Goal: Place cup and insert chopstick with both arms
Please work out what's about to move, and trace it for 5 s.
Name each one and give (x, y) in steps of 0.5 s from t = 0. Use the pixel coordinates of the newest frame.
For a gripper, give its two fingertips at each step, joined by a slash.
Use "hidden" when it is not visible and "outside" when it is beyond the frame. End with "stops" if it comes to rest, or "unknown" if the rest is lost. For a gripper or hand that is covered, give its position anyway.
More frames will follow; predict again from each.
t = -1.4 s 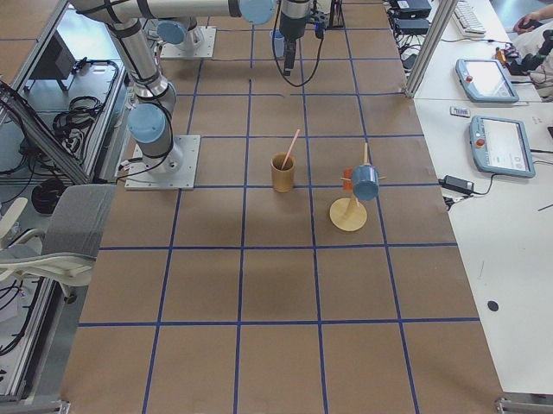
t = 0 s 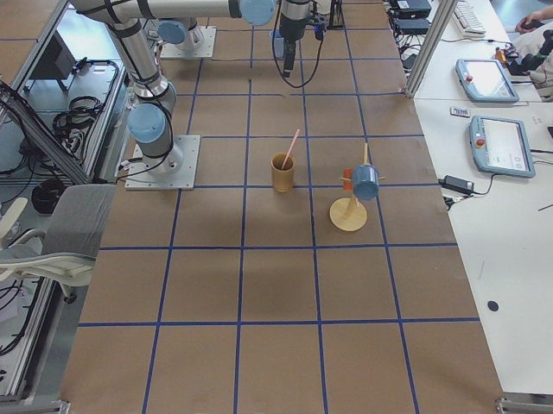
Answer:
light blue cup: (279, 43) (279, 43) (279, 43) (279, 43) hidden hidden hidden (293, 37) (304, 46) (311, 51) hidden
robot's left gripper: outside outside outside outside/(284, 7) (283, 18)/(283, 29) (279, 33)/(279, 43) (283, 38)/(283, 39) (293, 34)/(293, 35) (306, 51)/(307, 51) (311, 69)/(311, 69) (307, 70)/(312, 76)
robot's right gripper: (286, 59)/(286, 76) (286, 60)/(286, 77) (286, 60)/(286, 77) (287, 72)/(292, 88) (292, 98)/(302, 115) (296, 121)/(308, 136) (292, 130)/(303, 146) (294, 135)/(301, 145) (296, 137)/(300, 143) stops

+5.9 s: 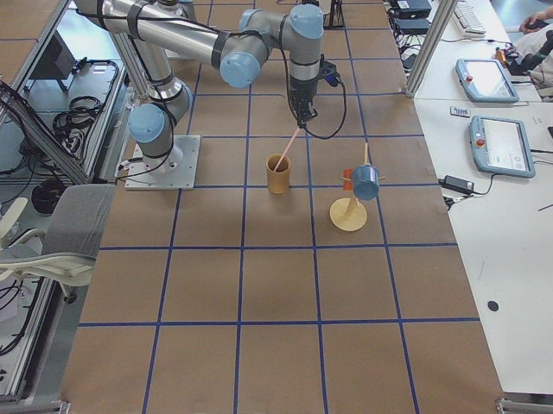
pink chopstick: (287, 148) (305, 117) (310, 93) (313, 72) (316, 50) (310, 53) (304, 56) (299, 73) stops
robot's left gripper: (304, 11)/(309, 21) outside outside outside stops
robot's right gripper: (303, 122)/(304, 123) (318, 91)/(319, 93) (332, 49)/(333, 50) (327, 23)/(329, 24) (318, 29)/(320, 30) (314, 31)/(316, 32) (307, 33)/(312, 37) (304, 29)/(316, 41) (299, 27)/(309, 43) (293, 35)/(296, 53) (288, 51)/(287, 69)

